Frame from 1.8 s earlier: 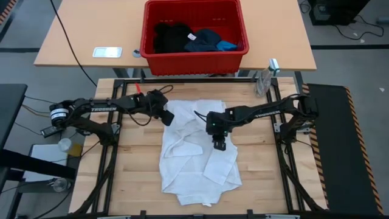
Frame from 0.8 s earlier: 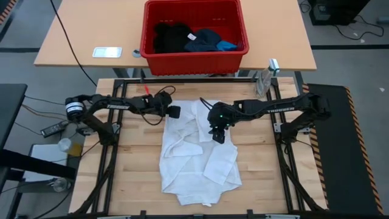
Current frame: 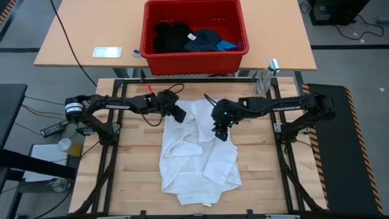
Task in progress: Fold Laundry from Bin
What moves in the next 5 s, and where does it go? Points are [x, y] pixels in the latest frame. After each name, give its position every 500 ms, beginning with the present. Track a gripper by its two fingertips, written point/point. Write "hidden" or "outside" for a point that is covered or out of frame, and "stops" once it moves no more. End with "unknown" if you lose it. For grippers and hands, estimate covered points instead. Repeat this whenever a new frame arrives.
white shirt: [198, 153] [198, 153] [199, 156] [199, 156] [199, 156] [199, 156] [199, 156] [199, 156] [199, 156] [198, 152] [197, 139]
robot's left gripper: [183, 110]/[183, 110] [190, 144]/[190, 144] [192, 148]/[192, 150] [185, 130]/[187, 135] [168, 104]/[172, 105] [164, 108]/[172, 109] [163, 104]/[171, 106] [168, 108]/[175, 111] [175, 112]/[175, 113] [180, 109]/[180, 109] [180, 89]/[180, 89]
robot's right gripper: [212, 131]/[214, 125] [215, 129]/[217, 123] [215, 128]/[216, 123] [217, 112]/[220, 108] [222, 107]/[228, 104] [219, 107]/[228, 103] [217, 106]/[225, 103] [214, 109]/[222, 105] [214, 108]/[215, 107] [211, 106]/[211, 106] [209, 90]/[209, 90]

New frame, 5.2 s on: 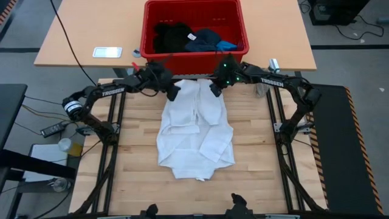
white shirt: [196, 131] [196, 133] [196, 136] [196, 139] [196, 144] [197, 148] [198, 152] [198, 153] stops
robot's left gripper: [180, 89]/[180, 89] [175, 97]/[175, 97] [177, 106]/[178, 106] [179, 114]/[179, 115] [176, 132]/[176, 132] [172, 144]/[172, 145] [172, 149]/[172, 149] [171, 152]/[171, 152] [172, 154]/[173, 160] [171, 151]/[172, 161] [191, 152]/[192, 161]
robot's right gripper: [210, 87]/[211, 87] [216, 91]/[216, 90] [218, 98]/[218, 98] [214, 112]/[214, 111] [222, 128]/[222, 127] [226, 142]/[225, 141] [230, 157]/[229, 156] [232, 161]/[232, 160] [236, 164]/[235, 158] [234, 159]/[233, 153] [213, 150]/[213, 145]

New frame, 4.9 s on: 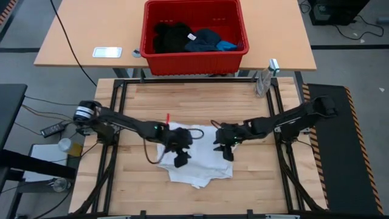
white shirt: [195, 153] [195, 154] [195, 154] [195, 154] [195, 154] [197, 159] [202, 170] [204, 174] [204, 170] [203, 156] [202, 143]
robot's left gripper: [190, 149]/[191, 157] [188, 171]/[188, 179] [186, 142]/[189, 150] [185, 129]/[186, 138] [179, 113]/[183, 119] [172, 129]/[174, 135] [172, 159]/[173, 167] [193, 146]/[193, 155] [215, 151]/[212, 159] [201, 123]/[202, 131] [202, 110]/[204, 117]
robot's right gripper: [213, 150]/[214, 144] [214, 152]/[215, 146] [213, 153]/[213, 147] [214, 148]/[214, 142] [222, 170]/[220, 164] [235, 174]/[234, 168] [247, 176]/[247, 170] [250, 174]/[250, 169] [250, 165]/[252, 160] [249, 161]/[251, 156] [246, 154]/[247, 150]

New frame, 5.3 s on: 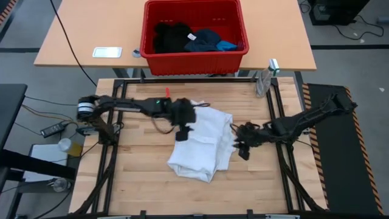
white shirt: [202, 143] [202, 143] [203, 141] [208, 138] [212, 138] [212, 138] [213, 139] [213, 138] [212, 138] [207, 143] [199, 150]
robot's left gripper: [193, 123]/[193, 130] [170, 136]/[171, 142] [174, 144]/[176, 150] [180, 149]/[181, 155] [197, 160]/[197, 166] [199, 153]/[198, 161] [203, 156]/[194, 167] [209, 158]/[199, 167] [209, 163]/[201, 171] [200, 166]/[200, 166] [194, 172]/[194, 173]
robot's right gripper: [232, 145]/[234, 141] [208, 135]/[209, 131] [208, 131]/[209, 127] [206, 126]/[207, 122] [222, 139]/[222, 134] [229, 143]/[228, 138] [228, 141]/[228, 137] [227, 140]/[228, 136] [226, 140]/[227, 135] [227, 147]/[227, 142] [210, 154]/[209, 149]

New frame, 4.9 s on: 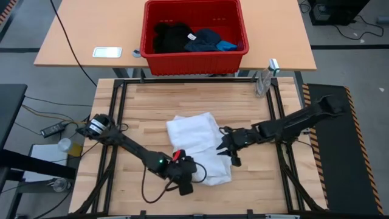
white shirt: [199, 150] [200, 151] [206, 153] [207, 155] [209, 150] [208, 150] [208, 150] [208, 151] [211, 160] [217, 173] [217, 175]
robot's left gripper: [194, 171]/[194, 172] [189, 175]/[189, 175] [191, 169]/[191, 169] [195, 170]/[195, 170] [196, 166]/[196, 167] [196, 166]/[196, 167] [196, 167]/[196, 167] [196, 167]/[197, 168] [199, 170]/[199, 170] [198, 184]/[198, 185] [193, 174]/[193, 175]
robot's right gripper: [217, 154]/[216, 149] [207, 154]/[206, 150] [212, 162]/[212, 159] [216, 159]/[215, 155] [229, 180]/[227, 174] [226, 186]/[223, 173] [222, 185]/[221, 173] [222, 181]/[222, 180] [236, 185]/[236, 185] [243, 190]/[242, 190] [234, 177]/[233, 176]

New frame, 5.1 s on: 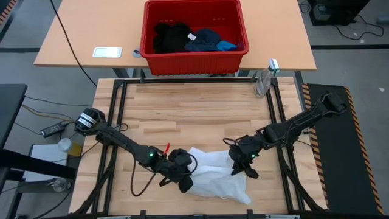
white shirt: [216, 175] [213, 173] [211, 171] [211, 167] [212, 163] [212, 162] stops
robot's left gripper: [193, 172]/[193, 173] [193, 162]/[193, 163] [194, 155]/[194, 155] [196, 148]/[197, 148] [202, 139]/[202, 140] [198, 129]/[201, 140] [205, 145]/[206, 157] [208, 145]/[209, 154] [207, 150]/[207, 159] stops
robot's right gripper: [233, 176]/[232, 175] [229, 173]/[228, 172] [228, 170]/[227, 169] [227, 165]/[227, 164] [229, 163]/[229, 162] [229, 162]/[229, 162] [229, 161]/[229, 161] [229, 159]/[229, 159] [231, 161]/[232, 155] [232, 150]/[234, 141] [219, 161]/[220, 151]

